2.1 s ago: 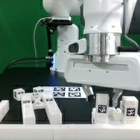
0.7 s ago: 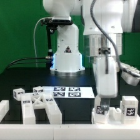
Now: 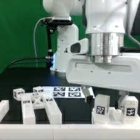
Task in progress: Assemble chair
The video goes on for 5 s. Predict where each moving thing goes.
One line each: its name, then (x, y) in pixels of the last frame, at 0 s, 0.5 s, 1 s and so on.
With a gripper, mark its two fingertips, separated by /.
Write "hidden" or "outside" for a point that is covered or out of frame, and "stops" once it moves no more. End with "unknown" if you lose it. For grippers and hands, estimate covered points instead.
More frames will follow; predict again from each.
gripper: (91, 103)/(116, 107) (98, 104)/(107, 107) (102, 104)/(102, 107) (102, 104)/(103, 108) (96, 104)/(111, 110) (91, 104)/(115, 109) (98, 105)/(107, 108) (102, 104)/(103, 108) (98, 101)/(110, 107) (91, 102)/(115, 106) (86, 104)/(111, 106)

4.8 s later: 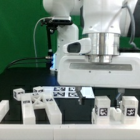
white chair leg: (102, 110) (98, 110) (100, 109) (102, 109) (99, 110) stops
gripper: (85, 104)/(112, 106) (93, 104)/(104, 106) (95, 103)/(103, 106) (101, 102)/(101, 106) (99, 102)/(98, 107) (98, 90)/(97, 97) (98, 91)/(98, 98) (97, 87)/(111, 91) (92, 89)/(114, 91) (86, 92)/(111, 92) (80, 100)/(105, 102)

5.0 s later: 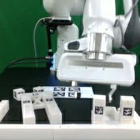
white chair leg: (99, 110) (100, 110) (100, 110) (100, 110) (90, 104) (89, 97) (87, 90) (90, 95) (91, 103) (93, 106) (93, 109)
white chair leg: (127, 110) (128, 110) (128, 110) (128, 111) (117, 107) (116, 99) (115, 91) (118, 96) (119, 103) (120, 106) (120, 110)
white chair seat: (112, 120) (112, 120) (112, 120) (113, 120) (101, 114) (101, 103) (101, 93) (101, 91) (101, 94) (103, 97) (103, 99)
gripper: (80, 100)/(105, 102) (83, 116)/(108, 119) (90, 119)/(109, 121) (91, 119)/(93, 120) (80, 109)/(81, 110) (76, 96)/(77, 96) (85, 86)/(87, 86) (79, 86)/(80, 86) (81, 90)/(82, 90) (86, 95)/(87, 95) (82, 97)/(83, 97)

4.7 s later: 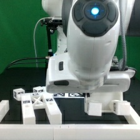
white chair leg: (94, 107) (92, 111) (91, 114) (94, 117) stops
white chair leg: (121, 107) (119, 112) (118, 116) (120, 119) (120, 120) stops
white chair seat: (104, 98) (103, 100) (103, 103) (105, 106) (107, 105) stops
gripper: (85, 95)/(86, 95) (82, 97)/(83, 97) (84, 99)/(86, 99) (87, 103)/(89, 103) (85, 103)/(92, 104) (74, 106)/(98, 109) (62, 92)/(89, 92) (53, 84)/(79, 82) (43, 92)/(66, 88) (42, 99)/(65, 95) (41, 110)/(63, 107)

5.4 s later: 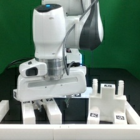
white chair back with cross brace: (40, 107) (42, 105) (53, 85) (66, 68) (82, 65) (99, 65) (108, 71) (112, 76) (110, 76) (109, 75) (111, 76)
gripper: (42, 111)/(63, 108) (48, 110)/(57, 109) (57, 82)/(67, 82) (68, 74)/(78, 74) (100, 63)/(111, 63) (107, 66)/(118, 67) (116, 75)/(127, 75) (119, 78)/(131, 79) (117, 77)/(128, 77) (117, 78)/(128, 78) (119, 79)/(130, 79)

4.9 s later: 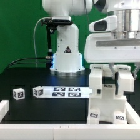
white chair leg: (94, 118) (94, 118) (94, 118) (93, 119) (93, 119) (89, 119) (86, 119) stops
white chair leg: (120, 120) (120, 120) (120, 120) (120, 121) (119, 121) (115, 121) (113, 121) stops
white chair seat: (107, 105) (107, 105) (107, 104) (107, 105) (106, 105) (102, 105) (100, 105) stops
white chair back with cross brace: (111, 76) (109, 73) (108, 79) (108, 83) (107, 85) (103, 88) (101, 91) stops
gripper: (119, 79)/(130, 79) (116, 75)/(127, 75) (116, 80)/(127, 80) (116, 86)/(127, 86) (115, 86)/(127, 86) (109, 86)/(134, 86) (108, 84)/(133, 85) (101, 72)/(127, 71) (97, 71)/(123, 70) (73, 62)/(99, 61) (63, 67)/(88, 65)

